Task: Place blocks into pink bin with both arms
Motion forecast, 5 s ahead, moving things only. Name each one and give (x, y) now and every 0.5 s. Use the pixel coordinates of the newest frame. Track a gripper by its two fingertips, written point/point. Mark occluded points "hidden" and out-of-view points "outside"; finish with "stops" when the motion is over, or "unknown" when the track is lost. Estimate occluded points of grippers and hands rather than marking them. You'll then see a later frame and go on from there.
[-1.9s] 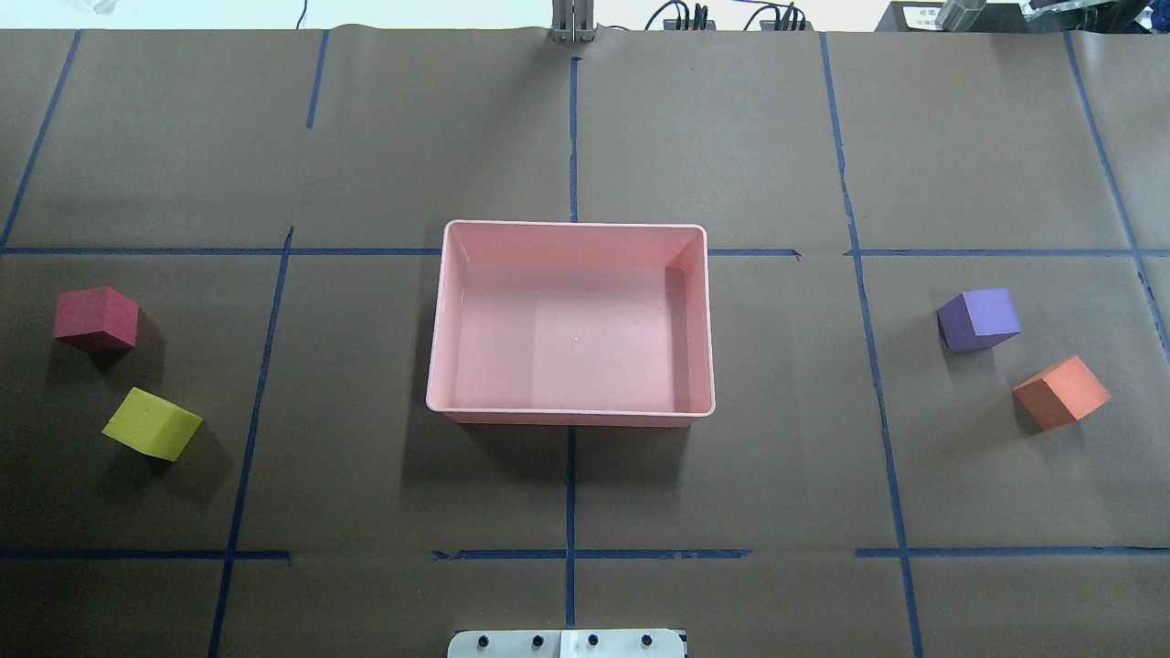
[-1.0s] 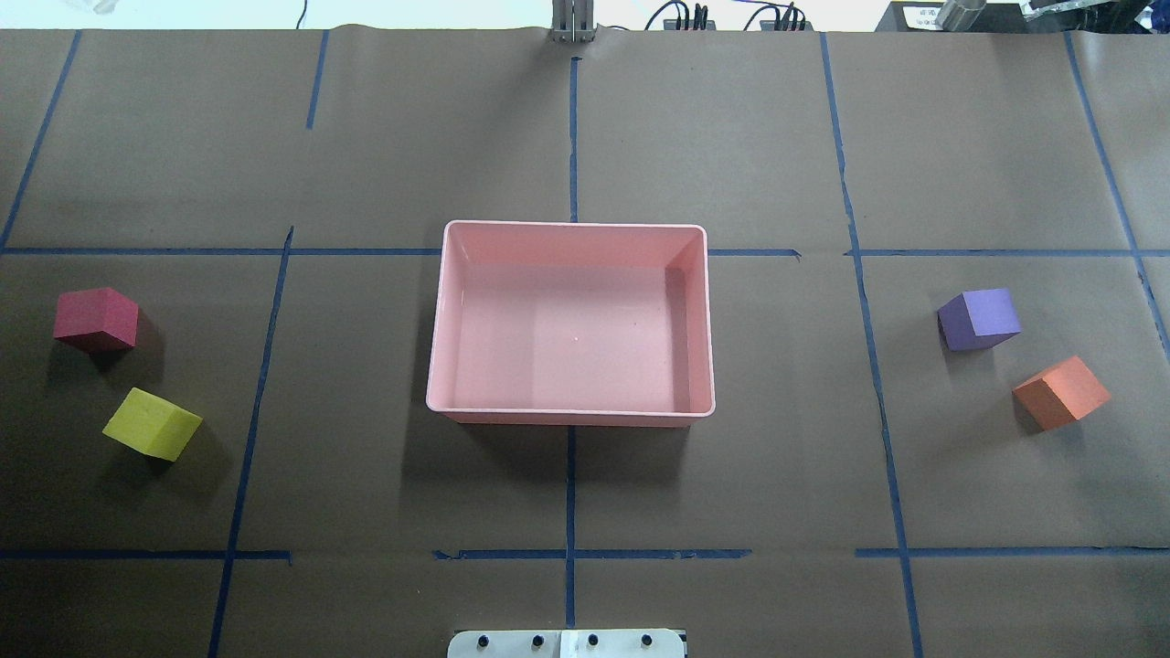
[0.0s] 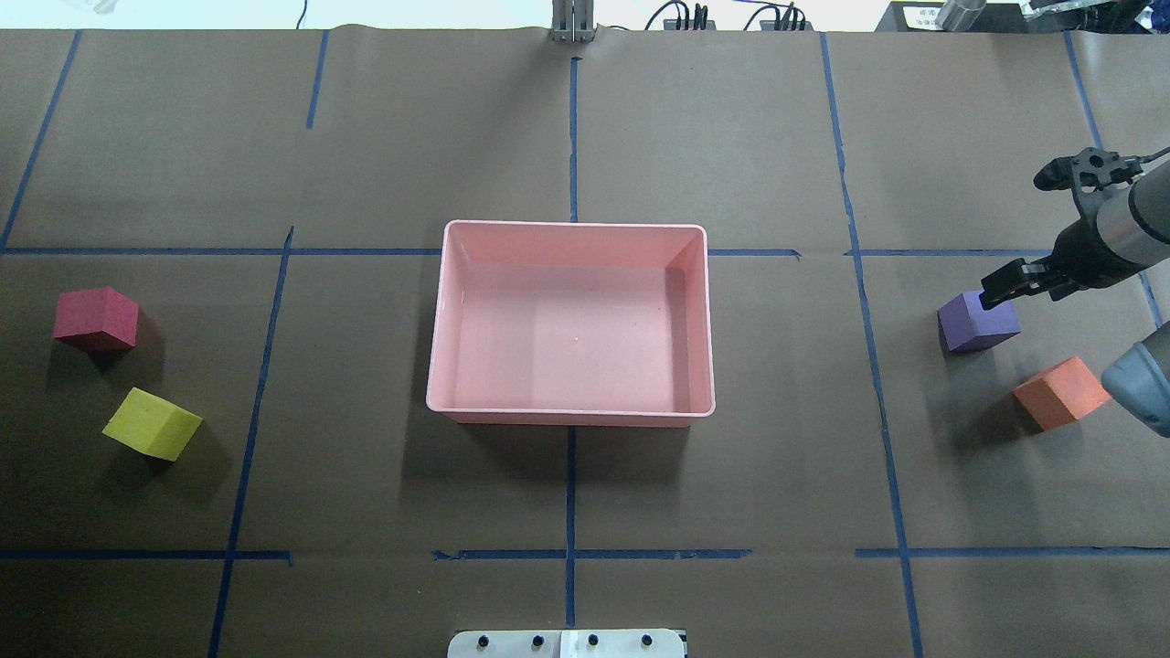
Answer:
purple block: (978, 320) (978, 320) (982, 318) (970, 311) (892, 265) (757, 264) (634, 277) (570, 313) (534, 316) stops
robot's left gripper: outside outside outside outside outside outside outside outside outside/(6, 281) (10, 313)/(81, 302) (46, 317)/(115, 308)
robot's right gripper: (985, 302)/(1050, 294) (969, 324)/(1031, 314) (957, 335)/(1019, 323) (947, 326)/(991, 316) (872, 275)/(914, 272) (724, 242)/(772, 250) (577, 287)/(629, 302) (530, 308)/(607, 327) (582, 261)/(660, 272) (614, 257)/(693, 266) (620, 258)/(699, 268)

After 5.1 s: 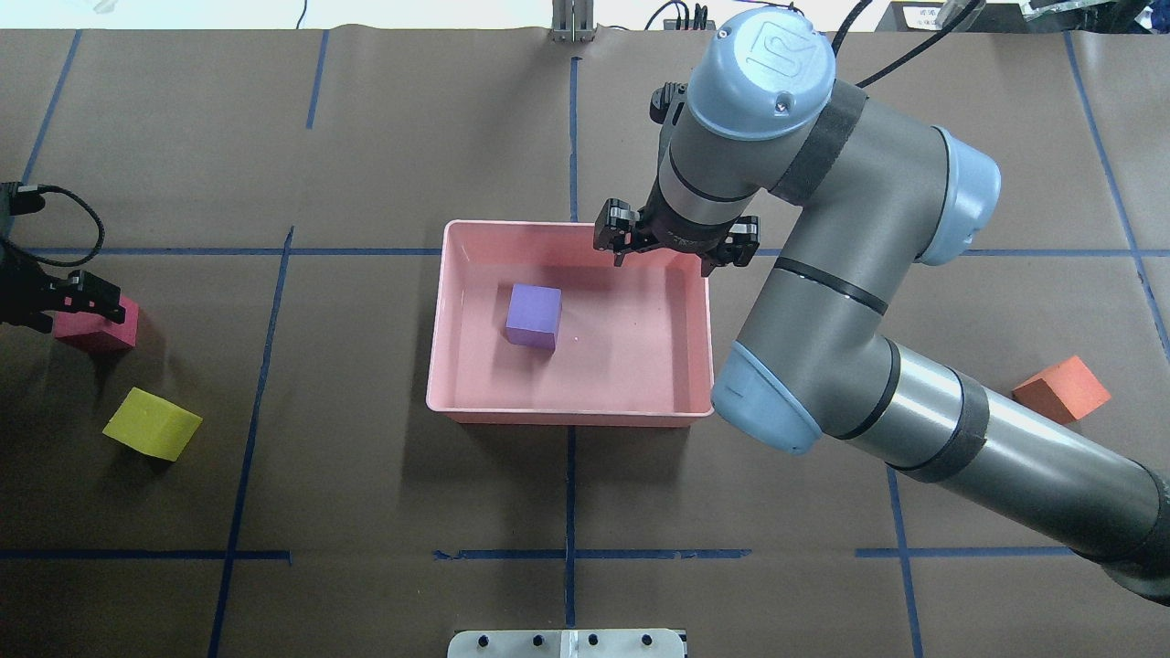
red block: (97, 318) (97, 318) (102, 315) (147, 272) (291, 199) (479, 277) (536, 362) (541, 371) stops
orange block: (1060, 393) (1060, 393) (1060, 393) (1060, 393) hidden (1060, 393) (1060, 393) (1060, 393) (1060, 393) (1060, 393) (1028, 376)
robot's left gripper: (50, 320)/(118, 311) (62, 329)/(123, 323) (92, 314)/(136, 310) (157, 251)/(202, 246) (296, 197)/(347, 186) (475, 294)/(527, 285) (480, 339)/(556, 331) (481, 341)/(557, 333) (479, 341)/(555, 333) (475, 342)/(551, 334) (453, 338)/(530, 333)
robot's right gripper: (621, 259)/(700, 268) (626, 263)/(704, 272) (633, 271)/(711, 280) (672, 270)/(751, 273) (815, 278)/(892, 269) (982, 297)/(1055, 275) (1052, 351)/(1118, 326) (1071, 378)/(1131, 352) (1048, 397)/(1104, 369) (1038, 416)/(1090, 389) (1018, 404)/(1053, 387)

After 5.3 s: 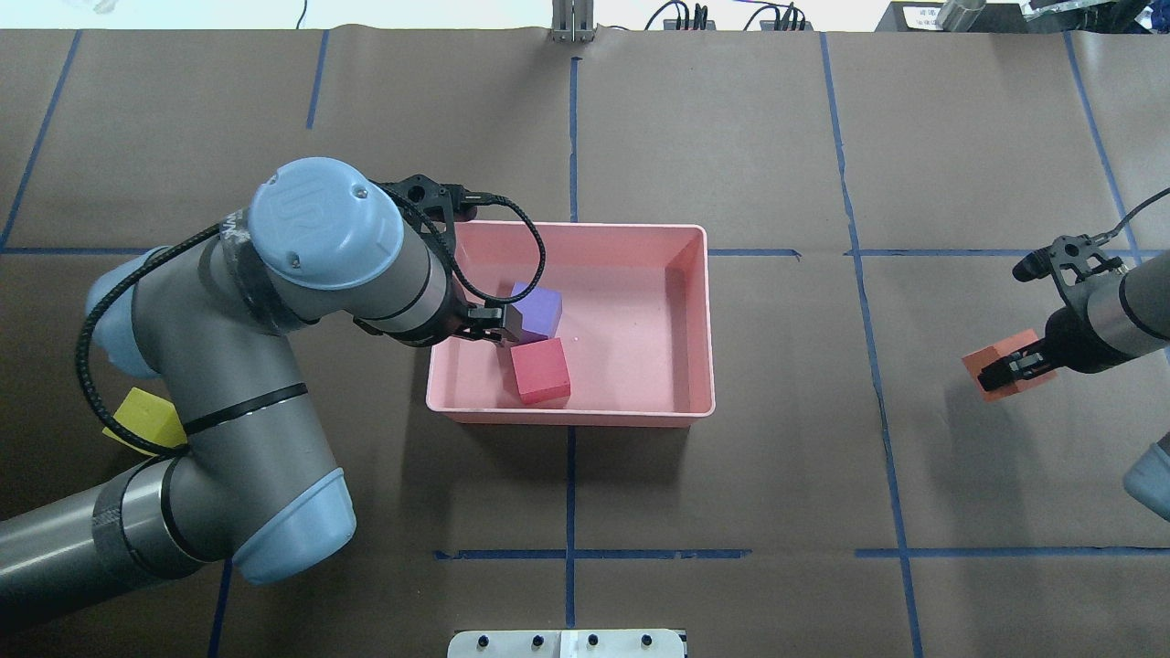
orange block: (1009, 366) (909, 358) (757, 348) (645, 340) (631, 341) (617, 341) stops
yellow block: (154, 424) (154, 424) (154, 424) (154, 424) (154, 424) (154, 424) (157, 426) (163, 429) (169, 429) (238, 358) (376, 302)
robot's left gripper: (414, 326)/(491, 331) (296, 298)/(367, 323) (185, 309)/(250, 343) (134, 345)/(193, 380) (120, 359)/(180, 389) (117, 371)/(179, 396) (128, 396)/(189, 421) (148, 413)/(190, 431) (164, 408)/(200, 422) (222, 320)/(267, 330) (372, 281)/(423, 281)
robot's right gripper: (979, 380)/(1015, 367) (838, 314)/(882, 314) (680, 309)/(731, 319) (608, 329)/(679, 347) (609, 331)/(687, 350) (618, 333)/(695, 351) (622, 337)/(698, 354) (623, 335)/(699, 352) (656, 286)/(735, 299) (754, 244)/(831, 245) (923, 212)/(995, 198)

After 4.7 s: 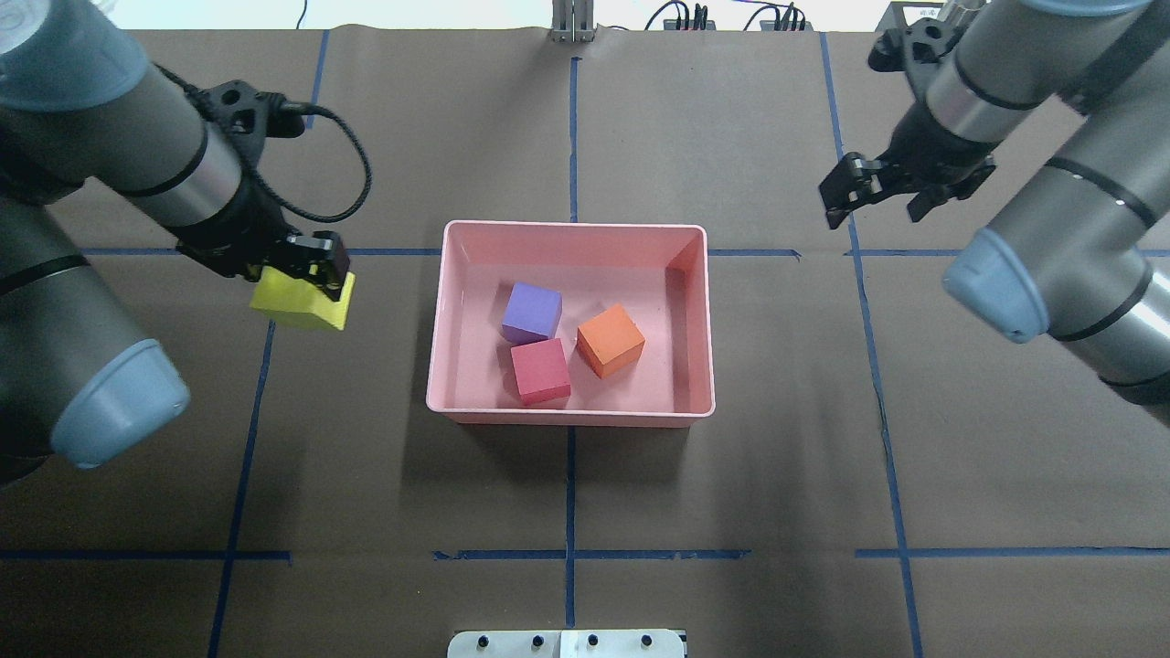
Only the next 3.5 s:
yellow block: (302, 296) (447, 309) (467, 334) (474, 352) (480, 370) stops
robot's left gripper: (288, 287)/(337, 292) (424, 298)/(475, 297) (437, 327)/(510, 327) (407, 313)/(490, 317) (273, 243)/(351, 262) (31, 193)/(103, 222) outside outside
robot's right gripper: (829, 224)/(904, 218) (994, 211)/(1063, 193) (1032, 221)/(1099, 201) (1070, 226)/(1137, 204) outside outside outside outside

